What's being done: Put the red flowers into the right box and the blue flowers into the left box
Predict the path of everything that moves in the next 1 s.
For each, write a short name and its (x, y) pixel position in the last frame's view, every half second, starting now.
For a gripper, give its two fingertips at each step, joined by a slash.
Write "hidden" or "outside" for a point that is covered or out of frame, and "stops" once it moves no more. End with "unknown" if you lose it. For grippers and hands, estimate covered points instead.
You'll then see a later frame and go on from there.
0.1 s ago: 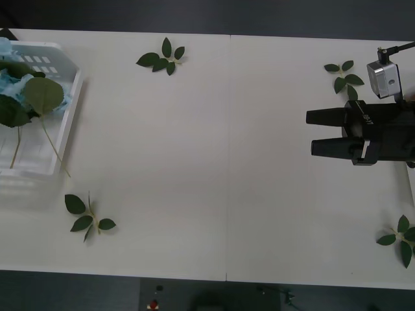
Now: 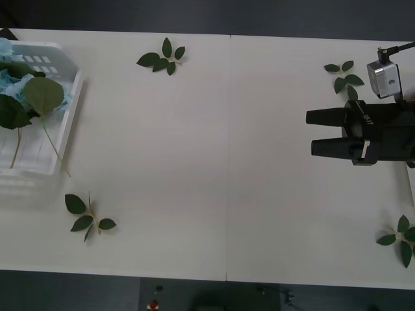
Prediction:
robot's left gripper: outside (101, 117)/(83, 106) (161, 166)/(147, 145)

